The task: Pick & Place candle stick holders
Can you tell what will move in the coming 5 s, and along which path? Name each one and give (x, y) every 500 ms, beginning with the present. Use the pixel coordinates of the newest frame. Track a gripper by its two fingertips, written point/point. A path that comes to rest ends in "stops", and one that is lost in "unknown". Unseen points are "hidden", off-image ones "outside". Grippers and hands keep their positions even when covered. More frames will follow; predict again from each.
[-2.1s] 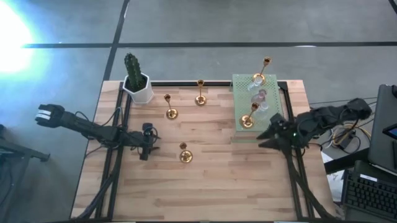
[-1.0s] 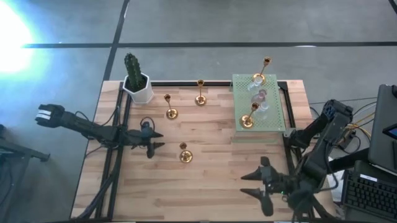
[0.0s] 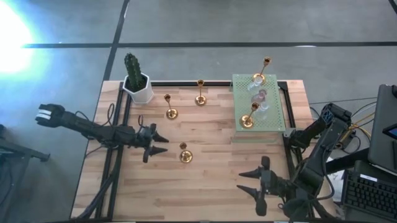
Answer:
gold candlestick holder: (185, 153) (185, 153) (185, 153) (198, 154) (211, 155) (222, 156) (225, 158) (236, 154) (254, 146) (272, 139) (277, 121)
robot's left gripper: (169, 141)/(168, 149) (181, 148)/(179, 157) (190, 152)/(188, 158) (192, 148)/(192, 149) (214, 148)/(214, 150) (227, 154)/(227, 155) (230, 156)/(230, 157) (229, 153)/(228, 156) (209, 140)/(208, 148) (181, 133)/(180, 141) (180, 135)/(179, 142)
robot's right gripper: (237, 185)/(239, 175) (237, 180)/(240, 170) (238, 181)/(240, 171) (237, 179)/(240, 170) (232, 167)/(235, 159) (227, 162)/(231, 154) (224, 160)/(227, 153) (226, 153)/(226, 153) (246, 151)/(246, 150) (269, 137)/(269, 137) (273, 114)/(274, 114)

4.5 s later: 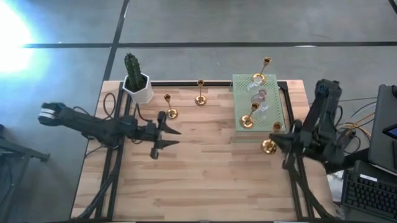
gold candlestick holder: (272, 139) (277, 121) (282, 103) (285, 97) (290, 90) (297, 79) (298, 75) (289, 84) (282, 92) (279, 96) (278, 96)
robot's right gripper: (269, 137)/(269, 137) (273, 114)/(274, 114) (279, 99)/(279, 99) (284, 93)/(284, 93) (289, 87)/(290, 87) (299, 72)/(300, 72) (299, 67)/(300, 67) (288, 81)/(288, 80) (279, 89)/(279, 89) (279, 93)/(279, 92) (279, 93)/(279, 92)

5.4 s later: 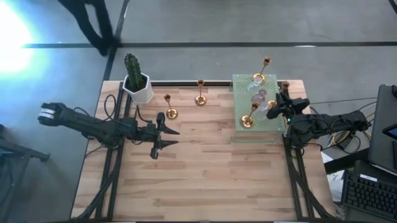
robot's right gripper: (276, 93)/(279, 93) (276, 91)/(285, 89) (276, 97)/(283, 93) (278, 110)/(282, 106) (267, 137)/(267, 134) (256, 160)/(256, 159) (240, 175)/(240, 175) (231, 181)/(231, 181) (229, 173)/(229, 173) (240, 182)/(240, 182) (238, 181)/(238, 181)

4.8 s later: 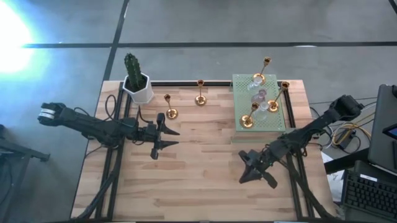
robot's left gripper: (180, 134)/(179, 141) (179, 118)/(180, 126) (188, 112)/(191, 118) (198, 95)/(203, 99) (197, 90)/(202, 93) (201, 89)/(203, 91) (209, 92)/(209, 92) (203, 91)/(205, 93) (202, 83)/(207, 88) (204, 84)/(208, 89) (206, 88)/(210, 92)

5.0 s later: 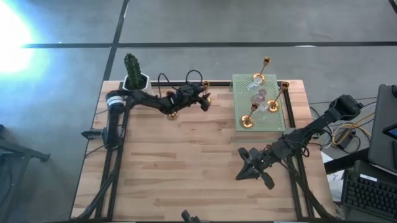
gold candlestick holder: (205, 94) (207, 95) (210, 89) (219, 78) (232, 72) (237, 73) (238, 74) stops
robot's left gripper: (206, 88)/(210, 92) (210, 90)/(210, 90) (213, 84)/(213, 85) (226, 73)/(226, 73) (236, 69)/(236, 69) (241, 69)/(241, 70) (241, 69)/(242, 69) (242, 72)/(242, 73) (242, 71)/(242, 73) (242, 66)/(243, 71) (240, 68)/(241, 76)

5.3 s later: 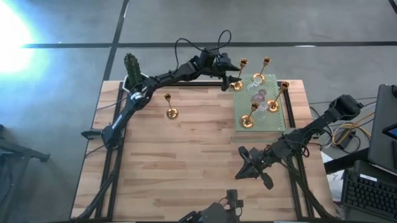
gold candlestick holder: (171, 107) (171, 107) (171, 107) (171, 107) (171, 107) (171, 107) (173, 106) (183, 102) (199, 97) (218, 93) (228, 92)
robot's left gripper: (238, 69)/(239, 78) (225, 72)/(225, 81) (196, 84)/(197, 94) (168, 92)/(171, 101) (162, 103)/(166, 110) (167, 99)/(171, 106) (174, 102)/(175, 102) (185, 95)/(185, 96) (201, 93)/(201, 93) (222, 88)/(222, 88) (235, 89)/(235, 90)
robot's right gripper: (236, 178)/(236, 178) (236, 180)/(236, 180) (254, 191)/(254, 191) (255, 186)/(255, 186) (254, 185)/(254, 185) (253, 184)/(253, 184) stops

